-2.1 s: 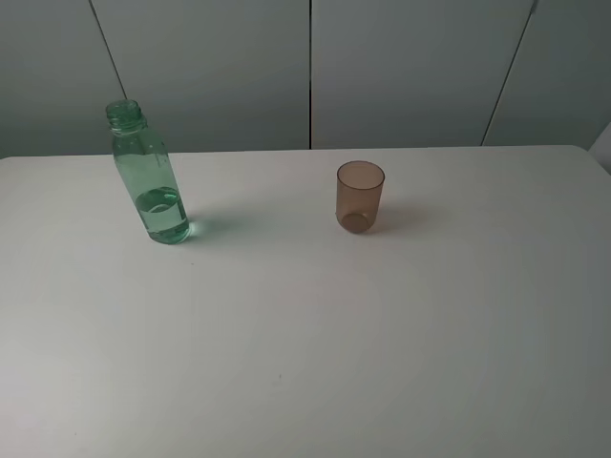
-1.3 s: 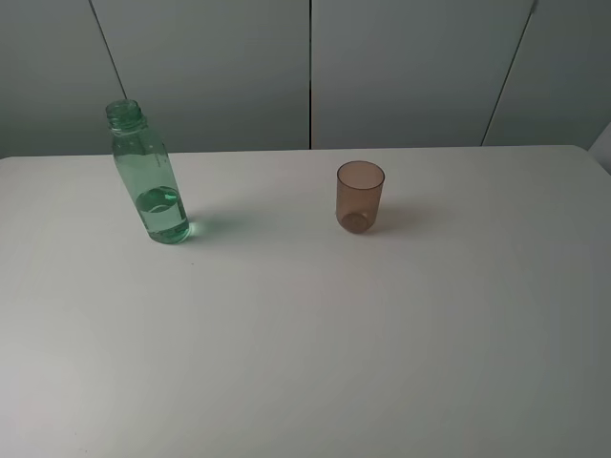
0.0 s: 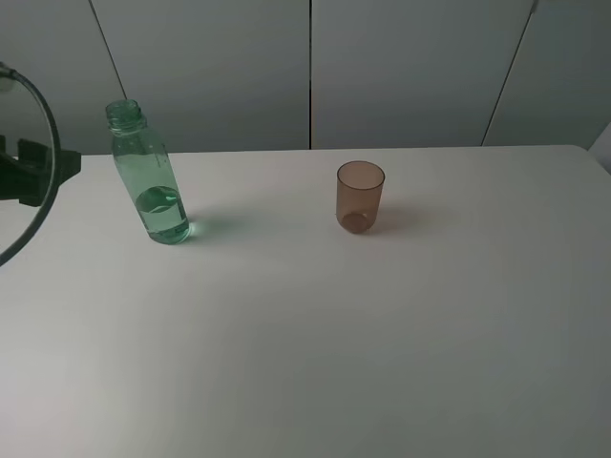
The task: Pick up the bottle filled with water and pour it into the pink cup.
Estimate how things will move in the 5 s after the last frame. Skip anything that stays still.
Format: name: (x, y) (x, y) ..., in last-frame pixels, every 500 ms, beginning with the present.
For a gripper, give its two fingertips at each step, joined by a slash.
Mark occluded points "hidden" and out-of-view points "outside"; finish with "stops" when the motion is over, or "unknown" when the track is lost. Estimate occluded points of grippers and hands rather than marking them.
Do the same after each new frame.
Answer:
black robot gripper: (80, 163)/(23, 148) (101, 181)/(38, 171) (123, 196)/(55, 183) (141, 201)/(77, 188) (151, 202)/(90, 188) (169, 198)/(111, 183) (183, 197)/(128, 183) (187, 201)/(136, 188) (188, 198)/(142, 188) (183, 191)/(142, 183) (185, 186)/(144, 180)

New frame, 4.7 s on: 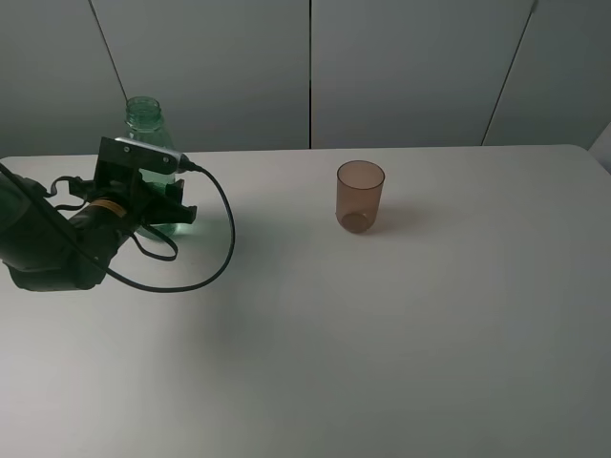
green transparent bottle: (153, 170) (164, 164) (222, 78) (271, 25) (297, 51) (318, 76) (324, 97) (326, 105) (327, 109) stops
black robot gripper: (180, 188)/(140, 181) (190, 182)/(149, 175) (244, 108)/(205, 91) (288, 61)/(251, 36) (307, 81)/(276, 52) (326, 100)/(303, 65) (331, 118)/(322, 76) (329, 121)/(334, 80) (326, 123)/(337, 83) stops

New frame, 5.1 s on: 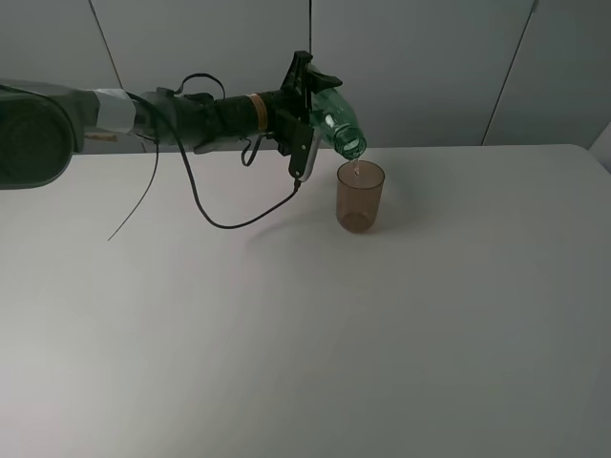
green transparent bottle: (331, 112) (333, 109) (334, 106) (334, 105) (334, 103) (335, 101) (336, 100) (337, 98) (339, 97) (341, 96) (344, 96)
black robot gripper: (324, 119)/(342, 82) (324, 117)/(343, 79) (325, 114)/(345, 76) (324, 111)/(346, 74) (323, 108)/(346, 72) (323, 105)/(348, 71) (324, 103)/(352, 71) (325, 100)/(355, 71) (327, 96)/(359, 71) (330, 93)/(364, 71) (332, 89)/(368, 71)

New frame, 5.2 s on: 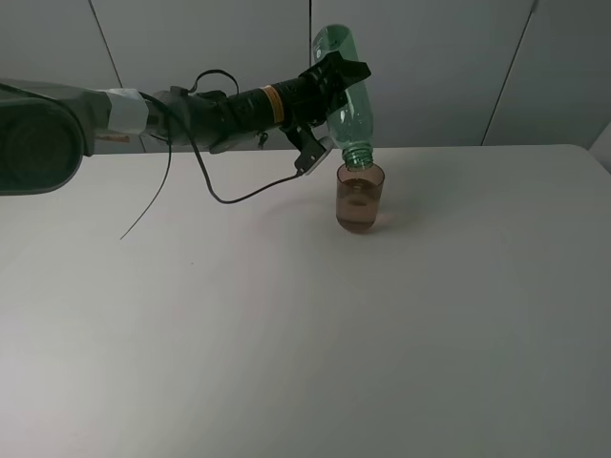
green transparent bottle: (345, 95) (345, 97) (347, 96) (329, 79) (291, 71) (241, 89) (178, 125) (171, 131) (165, 138) (159, 144) (160, 147)
black robot gripper: (333, 88)/(369, 72) (332, 90)/(369, 71) (337, 101)/(360, 63) (336, 101)/(328, 61) (313, 95)/(276, 79) (269, 110)/(230, 100) (207, 143)/(168, 136) (201, 148)/(162, 142) (194, 153)/(155, 147) (189, 157)/(150, 152) (192, 161)/(147, 154)

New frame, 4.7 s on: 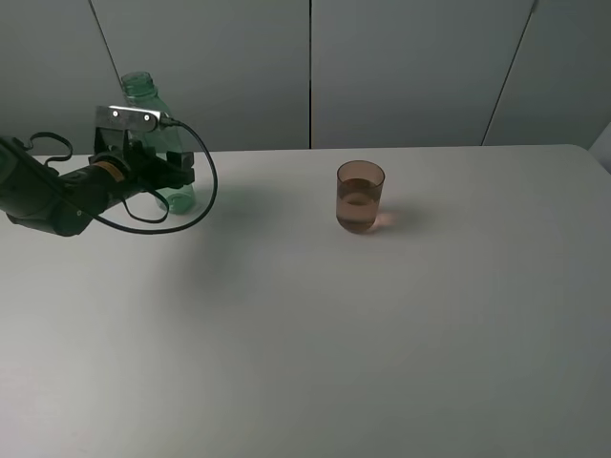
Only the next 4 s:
black robot gripper: (189, 158)/(150, 153) (194, 164)/(145, 155) (196, 176)/(142, 163) (188, 182)/(136, 165) (161, 169)/(109, 149) (126, 152)/(74, 127) (86, 136)/(38, 103) outside outside

